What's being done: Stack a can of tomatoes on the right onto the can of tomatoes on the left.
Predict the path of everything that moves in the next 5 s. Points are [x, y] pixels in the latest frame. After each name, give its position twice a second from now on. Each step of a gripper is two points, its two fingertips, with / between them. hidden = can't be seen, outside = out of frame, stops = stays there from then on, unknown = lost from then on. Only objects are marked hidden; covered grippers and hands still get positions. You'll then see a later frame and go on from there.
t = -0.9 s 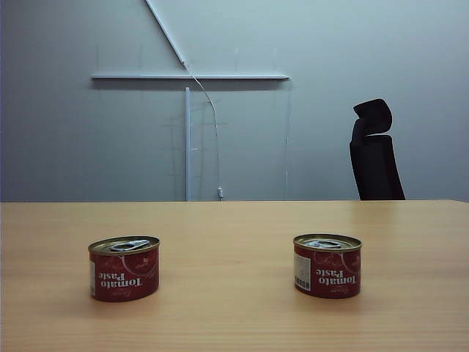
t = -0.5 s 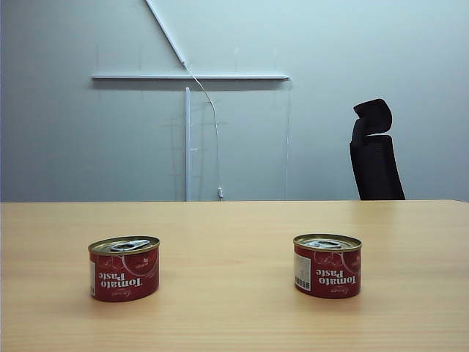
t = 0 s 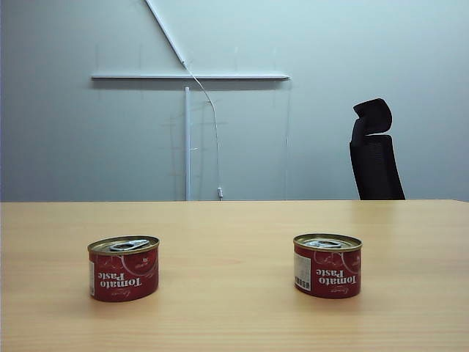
red tomato paste can: [328, 265] [328, 265] [328, 265] [328, 265] [327, 265] [218, 165] [150, 190] [122, 217] [122, 224] stops
robot's left gripper: outside [44, 204]/[44, 204] [51, 220]/[51, 220] [64, 225]/[64, 225] [64, 225]/[64, 225] [47, 219]/[47, 219] [18, 214]/[18, 214] [0, 213]/[0, 213] [0, 213]/[0, 213] [0, 211]/[0, 211] outside
robot's right gripper: outside outside [397, 156]/[427, 169] [317, 223]/[363, 223] [296, 254]/[342, 246] [200, 144]/[233, 154] [99, 174]/[142, 178] [86, 203]/[130, 202] [91, 207]/[134, 204] [58, 144]/[130, 153] outside

